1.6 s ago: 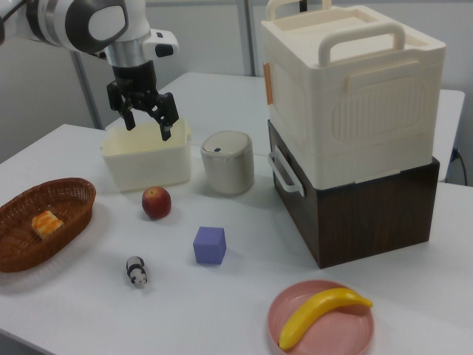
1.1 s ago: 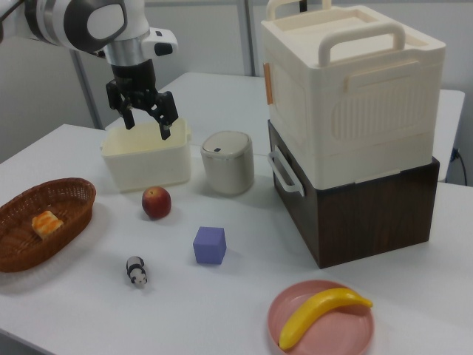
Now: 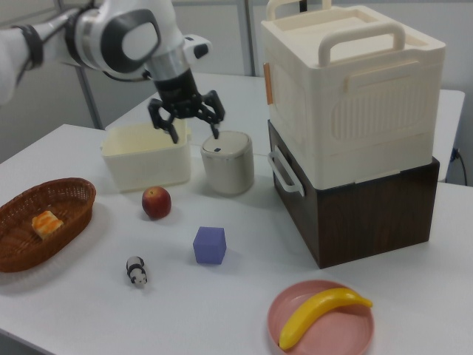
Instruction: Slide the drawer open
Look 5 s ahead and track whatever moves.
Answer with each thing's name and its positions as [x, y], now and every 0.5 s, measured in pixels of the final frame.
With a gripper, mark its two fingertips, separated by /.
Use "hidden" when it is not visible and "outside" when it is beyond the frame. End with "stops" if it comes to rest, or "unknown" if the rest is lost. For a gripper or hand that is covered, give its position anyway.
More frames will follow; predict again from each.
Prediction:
gripper: [217, 137]/[179, 142] [244, 146]/[208, 154] [269, 153]/[233, 160] [274, 160]/[239, 168] [278, 159]/[243, 167] [283, 165]/[248, 173] [284, 167]/[250, 176] [284, 169]/[250, 178] [284, 170]/[250, 179] [284, 170]/[250, 179] [284, 170]/[261, 177]

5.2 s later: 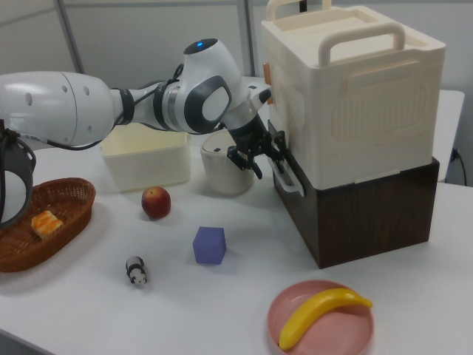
wooden drawer with white handle: [330, 170] [330, 170] [330, 170] [329, 170] [329, 171] [328, 171] [327, 171] [323, 172] [314, 174] [298, 177] [284, 181]
gripper: [283, 171]/[263, 177] [283, 169]/[261, 176] [283, 167]/[261, 174] [281, 168]/[266, 172] [278, 168]/[271, 170] [278, 168]/[271, 170] [278, 168]/[271, 170] [273, 169]/[266, 171] [263, 171]/[256, 173] [250, 174]/[243, 176] [228, 179]/[222, 180]

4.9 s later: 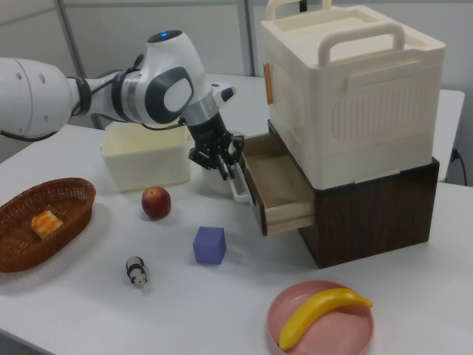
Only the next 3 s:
wooden drawer with white handle: [285, 180] [281, 181] [277, 182] [273, 183] stops
gripper: [234, 177]/[228, 179] [220, 182]/[215, 183] [218, 184]/[212, 186] [225, 181]/[194, 188] [214, 177]/[180, 182] [194, 162]/[162, 162] [169, 143]/[140, 135]

